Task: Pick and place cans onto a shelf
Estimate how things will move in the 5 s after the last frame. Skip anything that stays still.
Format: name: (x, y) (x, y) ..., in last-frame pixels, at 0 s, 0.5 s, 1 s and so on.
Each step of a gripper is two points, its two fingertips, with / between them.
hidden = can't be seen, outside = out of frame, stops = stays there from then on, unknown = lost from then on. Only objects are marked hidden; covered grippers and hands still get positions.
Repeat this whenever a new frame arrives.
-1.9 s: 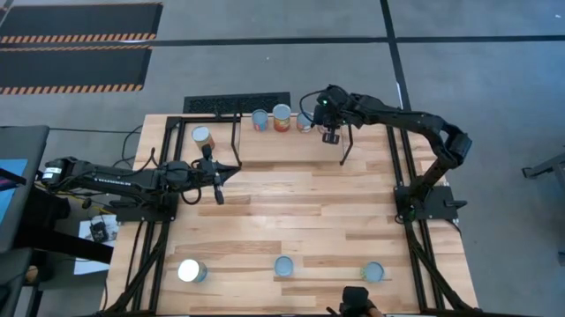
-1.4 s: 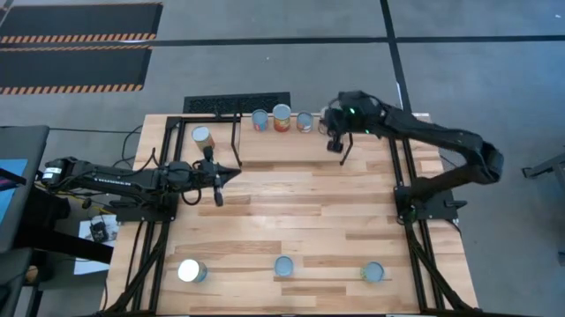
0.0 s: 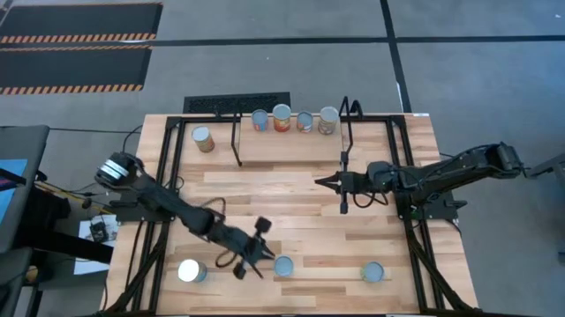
small blue can: (283, 266) (286, 248) (288, 230) (290, 211) (295, 186) (300, 160) (304, 140) stops
robot's left gripper: (275, 257)/(274, 258) (282, 270)/(278, 276) (282, 264)/(281, 265) (293, 218)/(293, 218) (300, 155)/(300, 155) (305, 145)/(305, 145) (310, 142)/(310, 142) (309, 140)/(309, 140) (308, 139)/(309, 142) (312, 137)/(313, 140) (308, 117)/(308, 119)
robot's right gripper: (315, 182)/(315, 181) (315, 179)/(315, 179) (315, 179)/(315, 179) (318, 176)/(318, 176) (336, 173)/(336, 173) stops

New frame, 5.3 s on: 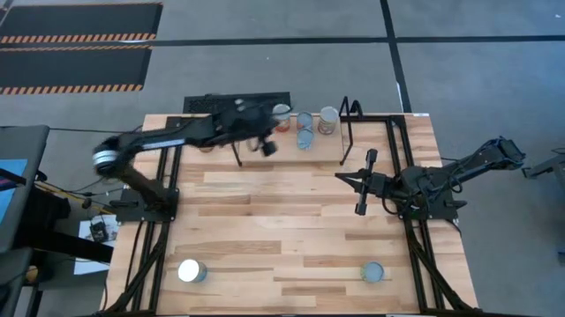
orange-labelled can: (203, 139) (203, 139) (203, 139) (203, 139) (202, 137) (206, 149) (211, 164) (222, 178) (257, 191) (283, 193) (292, 191)
robot's left gripper: (279, 121)/(279, 121) (216, 131)/(216, 131) (202, 144)/(202, 145) (204, 138)/(207, 145) (201, 135)/(203, 141) (203, 136)/(203, 136) (198, 151)/(198, 151) (218, 179)/(218, 180) (253, 202)/(253, 202) (280, 197)/(280, 197) (290, 193)/(290, 193)

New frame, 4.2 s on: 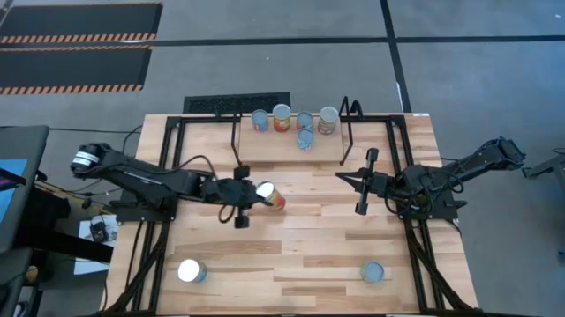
orange-labelled can: (271, 196) (291, 190) (292, 191) (288, 191) (288, 191) (288, 191) (288, 191) (288, 191) (289, 188) (295, 186) (298, 170)
robot's left gripper: (264, 199)/(264, 199) (287, 194)/(287, 194) (290, 192)/(290, 192) (287, 192)/(287, 193) (277, 200)/(277, 201) (248, 204)/(248, 205) (239, 196)/(239, 197) (239, 196)/(239, 197) (239, 195)/(239, 196) (239, 191)/(239, 192) (239, 190)/(239, 192)
robot's right gripper: (336, 175)/(336, 174) (336, 175)/(336, 175) (336, 175)/(336, 175) (336, 175)/(336, 175) (336, 175)/(336, 175) (313, 189)/(313, 189) (295, 199)/(295, 195) (295, 199)/(293, 191) (294, 193)/(293, 190) (297, 193)/(297, 193) (306, 169)/(306, 169)

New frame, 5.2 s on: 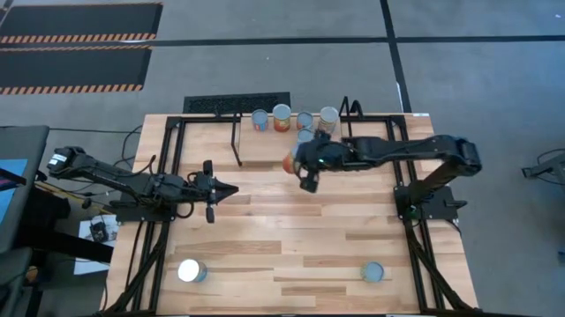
orange-labelled can: (296, 160) (288, 150) (284, 141) (284, 137) stops
robot's left gripper: (239, 189)/(239, 190) (239, 189)/(239, 190) (239, 189)/(239, 191) (239, 190)/(239, 191) (239, 190)/(239, 191) (239, 190)/(239, 191) (239, 190)/(239, 191) (239, 190)/(239, 191) (239, 194)/(239, 195) (240, 200)/(240, 201) (240, 228)/(240, 230)
robot's right gripper: (298, 160)/(298, 160) (280, 149)/(280, 149) (282, 143)/(282, 143) (282, 139)/(282, 137) (279, 135)/(280, 131) (290, 129)/(290, 129) (295, 131)/(295, 130) (291, 130)/(291, 130) (277, 144)/(277, 144) (295, 185)/(295, 185) (302, 189)/(302, 188)

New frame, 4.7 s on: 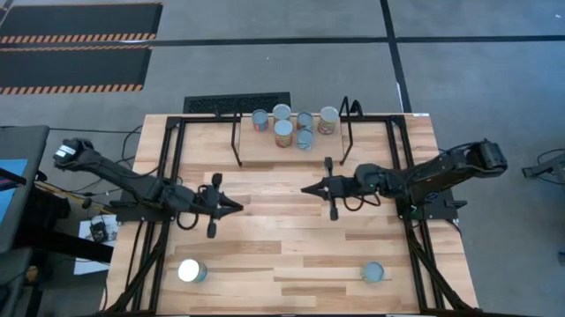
teal-labelled can: (192, 271) (192, 271) (192, 271) (192, 271) (192, 266) (225, 246) (273, 209) (295, 182) (298, 175) stops
robot's left gripper: (243, 208)/(243, 209) (231, 243)/(231, 244) (205, 276)/(204, 281) (195, 273)/(197, 283) (194, 269)/(196, 275) (223, 255)/(223, 255) (272, 212)/(272, 212) (291, 177)/(291, 177) (298, 177)/(298, 177) stops
robot's right gripper: (301, 190)/(301, 190) (302, 188)/(302, 187) (302, 188)/(302, 187) (302, 187)/(302, 187) (302, 187)/(302, 186) (302, 186)/(302, 186) (312, 189)/(312, 189) (322, 195)/(322, 194) (322, 197)/(322, 196) stops

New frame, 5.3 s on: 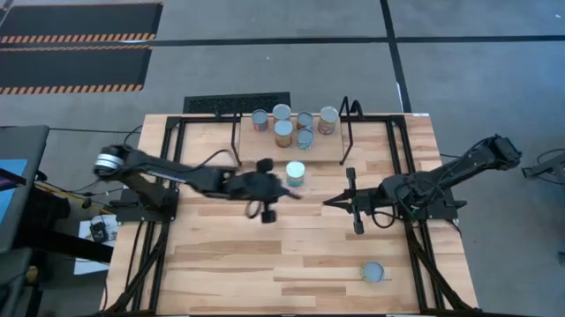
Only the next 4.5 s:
teal-labelled can: (295, 174) (295, 174) (295, 174) (296, 173) (298, 172) (309, 155) (323, 141) (329, 139) stops
robot's left gripper: (290, 191)/(290, 192) (255, 191)/(255, 191) (248, 189)/(248, 189) stops
robot's right gripper: (324, 203)/(324, 203) (304, 192)/(304, 191) (295, 186)/(296, 178) (293, 181)/(293, 174) (298, 175)/(298, 175) (309, 154)/(309, 153) (322, 138)/(322, 138) (324, 137)/(324, 137) (323, 137)/(326, 134) (319, 141)/(319, 139)

